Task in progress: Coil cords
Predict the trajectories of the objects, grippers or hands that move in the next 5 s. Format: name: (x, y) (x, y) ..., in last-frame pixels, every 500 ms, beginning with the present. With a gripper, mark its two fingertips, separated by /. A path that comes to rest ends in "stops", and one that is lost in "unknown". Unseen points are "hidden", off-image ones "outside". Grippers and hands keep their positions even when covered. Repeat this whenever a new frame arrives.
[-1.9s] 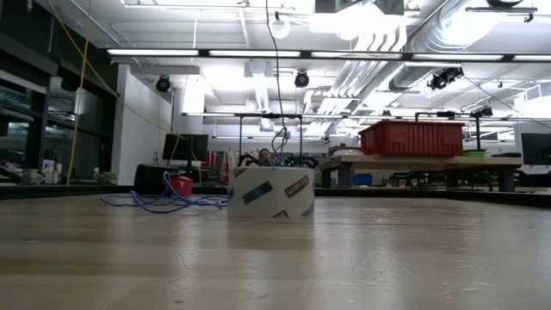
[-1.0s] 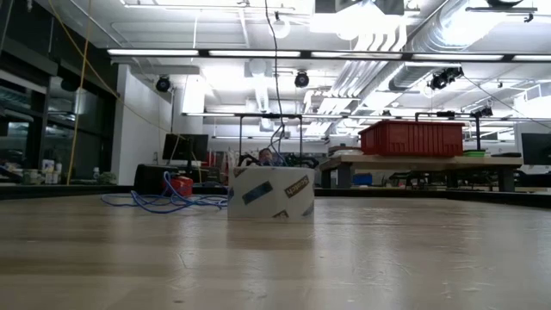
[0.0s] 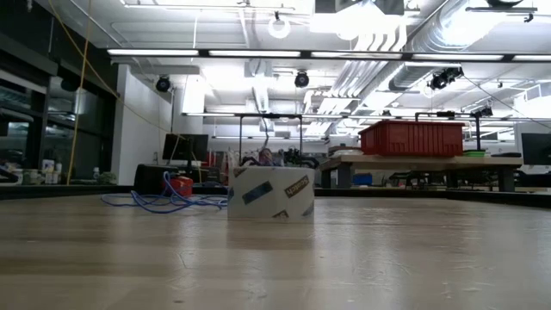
black cord: (257, 86) (257, 84) (257, 84) (268, 90) (273, 91) (279, 93) (273, 92) (264, 85) (256, 81) (246, 79) (240, 79)

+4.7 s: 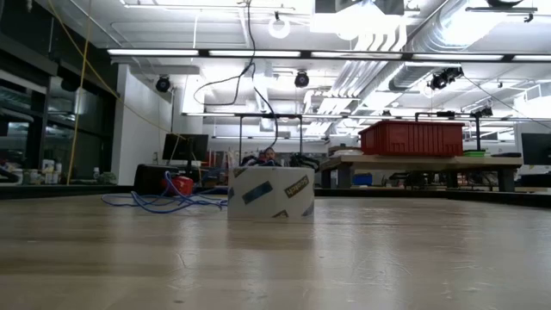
black cord: (241, 77) (238, 80) (234, 77) (230, 70) (232, 72) (232, 70) (253, 71) (266, 70) (280, 77) (303, 90) (258, 84)

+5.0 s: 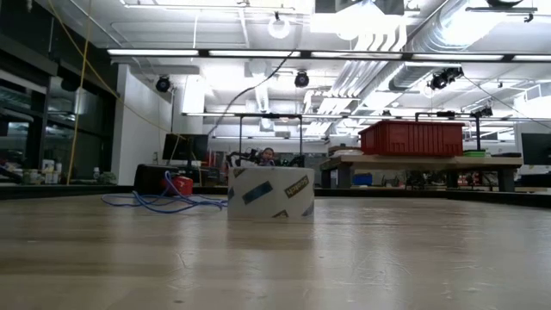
black cord: (258, 84) (251, 84) (243, 83) (236, 83) (232, 82) (221, 72) (219, 71) (212, 66) (198, 56) (202, 57) (207, 59)

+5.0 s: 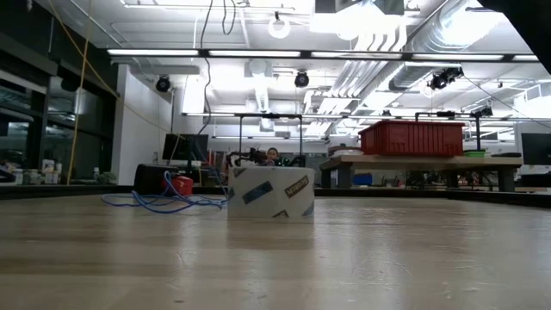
black cord: (207, 59) (202, 59) (202, 60) (217, 67) (232, 75) (223, 73) (194, 68) (193, 70) (199, 63) (205, 56) (228, 40)

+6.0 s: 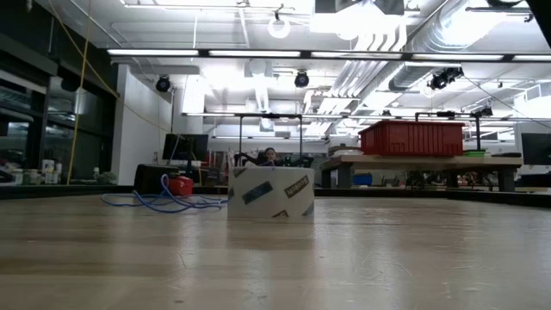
black cord: (274, 7) (246, 54) (227, 81) (223, 79) (224, 79) (221, 79) (218, 77) (223, 72) (224, 68) (212, 67) (201, 65)

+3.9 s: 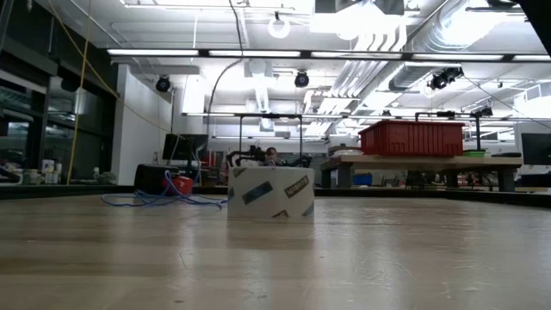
black cord: (226, 69) (215, 67) (203, 65) (200, 67) (216, 67) (231, 68) (266, 76) (315, 81) (327, 83) (318, 86) (314, 66)
right gripper: outside outside outside outside outside outside outside (287, 44)/(291, 46) (310, 65)/(314, 66) (322, 80)/(326, 81) (328, 49)/(332, 50)

